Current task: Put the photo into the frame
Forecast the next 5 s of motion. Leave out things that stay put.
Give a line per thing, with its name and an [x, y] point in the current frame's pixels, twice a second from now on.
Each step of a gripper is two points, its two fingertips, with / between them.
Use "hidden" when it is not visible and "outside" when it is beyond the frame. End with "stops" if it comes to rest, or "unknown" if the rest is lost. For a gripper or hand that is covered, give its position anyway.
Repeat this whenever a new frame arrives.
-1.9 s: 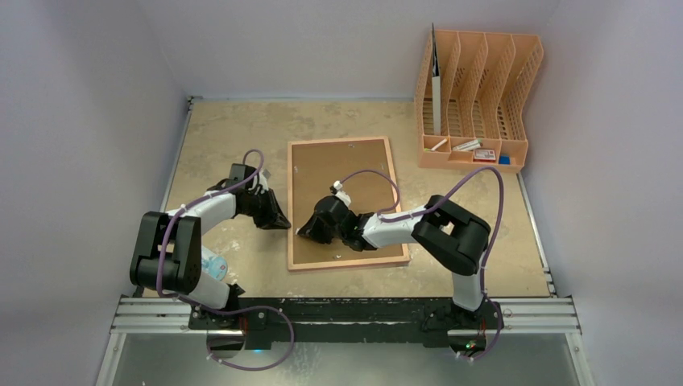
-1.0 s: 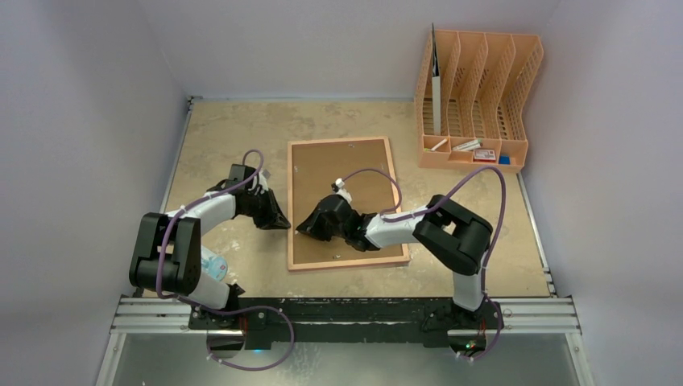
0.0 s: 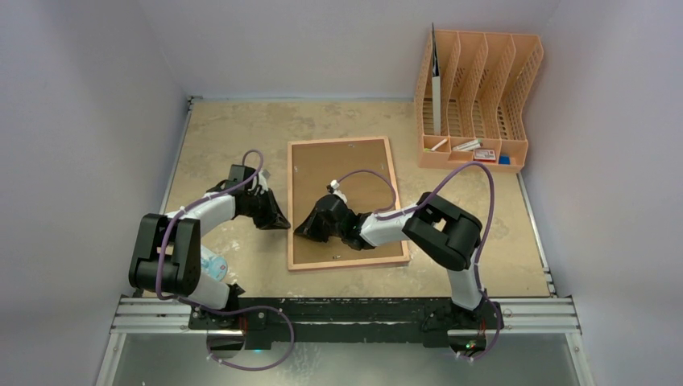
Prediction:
robot's left gripper: [288, 226]/[290, 225] [288, 226]/[290, 225] [288, 226]/[289, 225] [279, 209]/[292, 202] [287, 187]/[294, 183] stops
robot's right gripper: [296, 231]/[296, 231] [295, 229]/[295, 229] [298, 215]/[301, 216] [316, 179]/[325, 183] [302, 163]/[312, 165] [298, 157]/[304, 158] [294, 163]/[299, 163] stops

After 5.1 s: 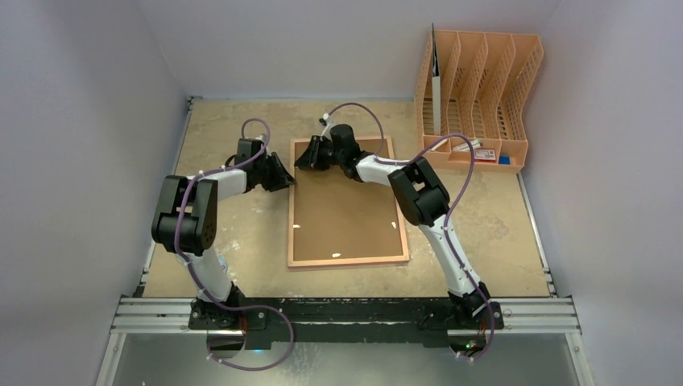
robot's left gripper: [290, 184]/[294, 181] [290, 183]/[295, 180] [290, 183]/[295, 180] [290, 183]/[295, 180] [290, 183]/[294, 180] [280, 179]/[293, 172] [280, 198]/[294, 191] [277, 218]/[290, 211] [276, 223]/[290, 215] [284, 230]/[297, 223] [286, 230]/[300, 224]
robot's right gripper: [295, 166]/[297, 167] [293, 164]/[298, 165] [290, 163]/[295, 164] [291, 166]/[295, 167] [299, 152]/[305, 154] [347, 141]/[360, 142] [386, 204]/[409, 206] [390, 224]/[409, 225] [391, 225]/[403, 226] stops

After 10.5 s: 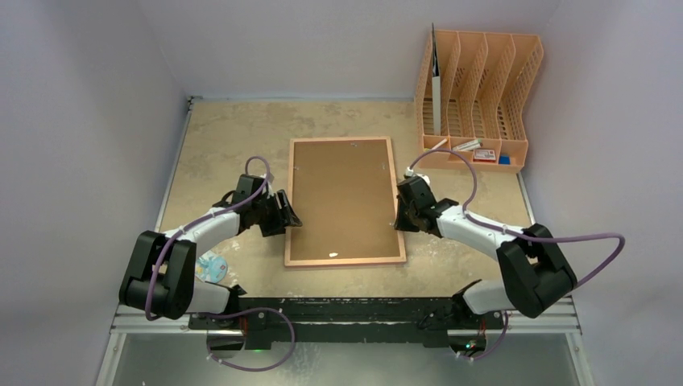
robot's right gripper: [396, 224]/[400, 225] [386, 211]/[402, 214] [375, 172]/[394, 174] [384, 168]/[401, 169] [384, 165]/[400, 166] [382, 165]/[397, 166] [390, 164]/[394, 164] [386, 163]/[395, 164] [385, 164]/[395, 166] [387, 169]/[395, 170] [385, 169]/[397, 171]

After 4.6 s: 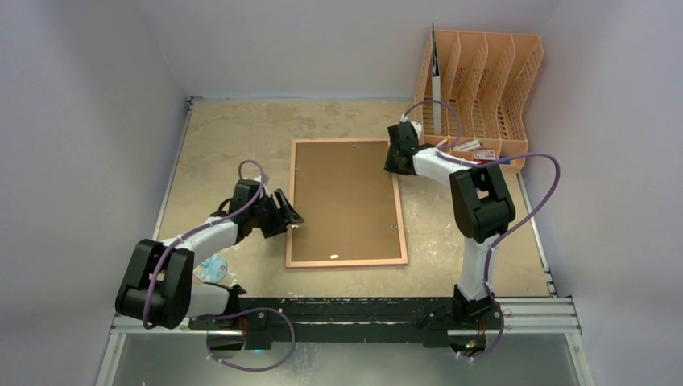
wooden picture frame with brown backing: [345, 202] [346, 202] [346, 202] [346, 202] [346, 202] [346, 202] [347, 202] [347, 202] [349, 214] stops
robot's right gripper: [389, 169]/[395, 170] [385, 168]/[397, 171] [387, 166]/[399, 170] [390, 163]/[399, 167] [389, 163]/[397, 166] [390, 164]/[395, 165] [389, 165]/[395, 167] [390, 165]/[395, 166] [396, 179]/[401, 180] [388, 156]/[402, 158] [352, 154]/[368, 147]

